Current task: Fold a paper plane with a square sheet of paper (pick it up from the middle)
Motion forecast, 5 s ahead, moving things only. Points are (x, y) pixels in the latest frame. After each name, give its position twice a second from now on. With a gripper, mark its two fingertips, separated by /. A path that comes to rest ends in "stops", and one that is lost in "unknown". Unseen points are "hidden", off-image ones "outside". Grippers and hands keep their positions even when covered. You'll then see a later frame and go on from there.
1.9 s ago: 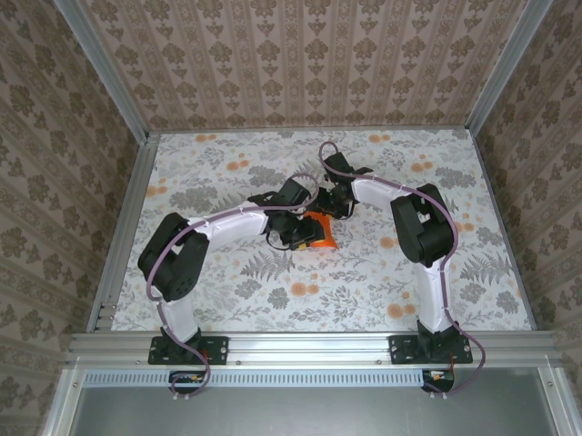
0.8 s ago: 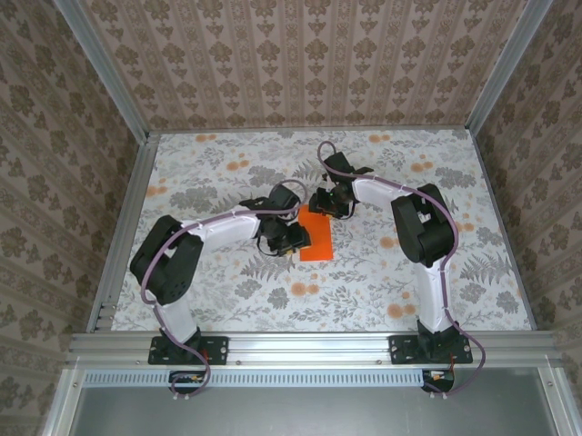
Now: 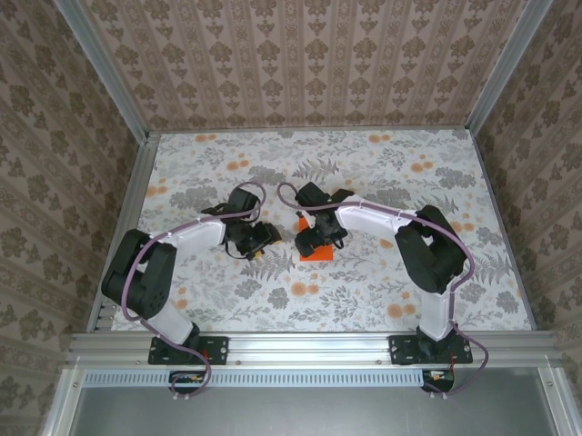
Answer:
robot's left gripper: (263, 252)/(277, 242) (263, 252)/(276, 243) (266, 251)/(280, 240) (278, 246)/(292, 236) (286, 239)/(300, 228) (302, 228)/(313, 218) (304, 232)/(311, 226) (303, 236)/(309, 231) (303, 237)/(310, 231) (305, 243)/(313, 238) (308, 239)/(316, 233)
robot's right gripper: (306, 250)/(329, 238) (309, 257)/(331, 244) (313, 254)/(330, 244) (310, 250)/(329, 245) (312, 247)/(329, 245) (312, 247)/(328, 244) (309, 247)/(326, 245) (318, 230)/(329, 231) (317, 225)/(325, 226) stops

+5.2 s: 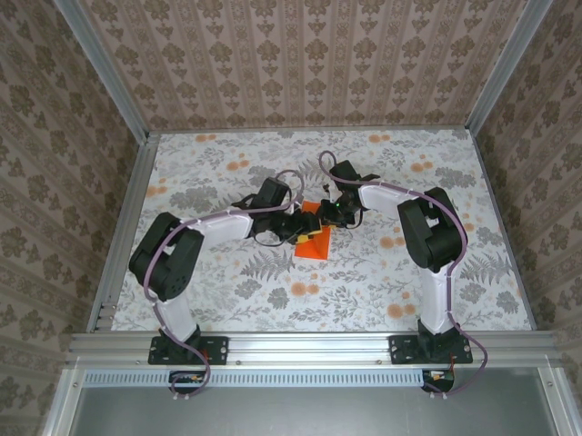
robot's right gripper: (318, 224)/(325, 225) (319, 222)/(326, 224) (322, 223)/(331, 226) (321, 229)/(327, 231) (326, 233)/(327, 233) stops

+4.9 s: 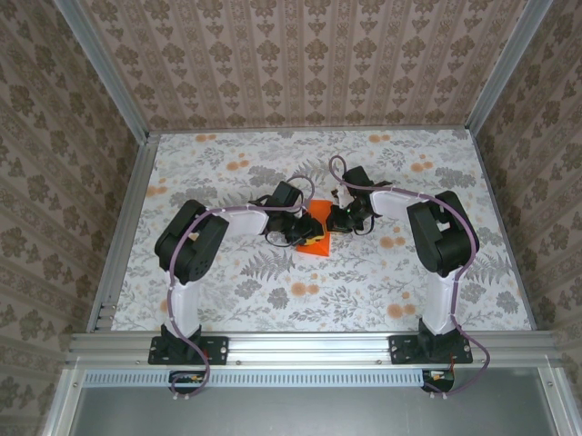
robot's right gripper: (328, 230)/(329, 230) (328, 230)/(328, 230) (327, 230)/(330, 231) (332, 229)/(335, 230) (323, 250)/(323, 250) stops

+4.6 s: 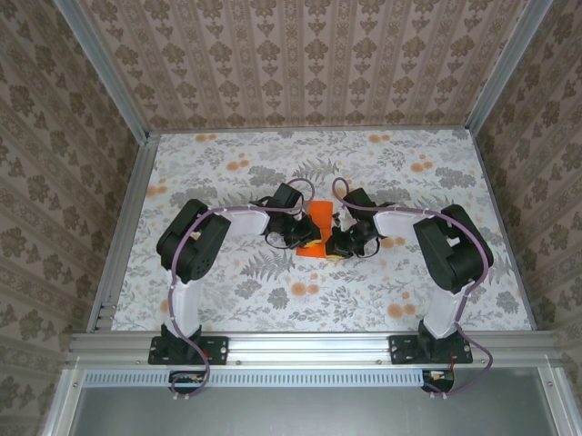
robot's left gripper: (317, 242)/(320, 240) (317, 242)/(319, 241) (317, 242)/(319, 240) (310, 235)/(312, 234) (298, 223)/(300, 221) (304, 220)/(306, 218) (320, 244)/(321, 243) (315, 239)/(316, 238) (301, 227)/(302, 227) (303, 223)/(305, 222) (313, 233)/(314, 232)

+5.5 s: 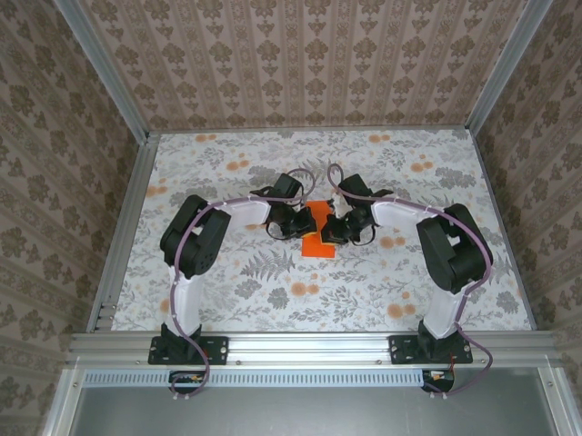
robot's left gripper: (313, 233)/(314, 232) (313, 233)/(314, 233) (313, 234)/(314, 233) (313, 233)/(314, 233) (313, 234)/(314, 233) (312, 232)/(313, 231) (311, 232)/(313, 231) (296, 224)/(313, 216) (279, 239)/(300, 227) (291, 234)/(309, 220) (298, 233)/(311, 223)
robot's right gripper: (322, 242)/(323, 242) (319, 242)/(319, 242) (322, 248)/(322, 248) (330, 255)/(330, 255) (338, 259)/(338, 259) (328, 247)/(328, 247) (339, 259)/(339, 259) (335, 233)/(344, 235) (323, 226)/(334, 226) (321, 226)/(327, 226) (322, 222)/(323, 222)

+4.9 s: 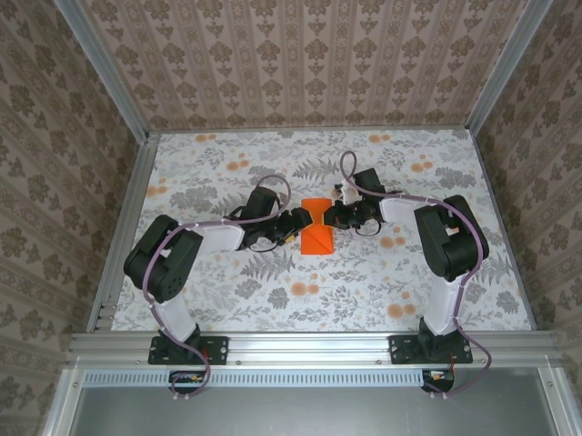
orange folded paper sheet: (316, 227) (313, 223) (313, 223) (313, 219) (290, 200) (260, 197) (269, 203) (278, 208) (284, 214) (284, 219) (283, 221)
robot's left gripper: (297, 233)/(311, 222) (303, 231)/(315, 221) (309, 222)/(313, 219) (308, 220)/(309, 219) (289, 199)/(290, 198) (266, 198)/(268, 198) (267, 211)/(268, 212) (282, 224)/(285, 227) (289, 217)/(306, 224) (261, 221)/(271, 219) (274, 213)/(279, 211)
robot's right gripper: (322, 222)/(323, 223) (320, 210)/(320, 210) (320, 208)/(320, 208) (325, 206)/(331, 212) (351, 189)/(375, 195) (376, 190)/(406, 199) (391, 195)/(423, 206) (392, 196)/(424, 208) (388, 200)/(419, 211) (350, 211)/(376, 219) (309, 230)/(330, 237)

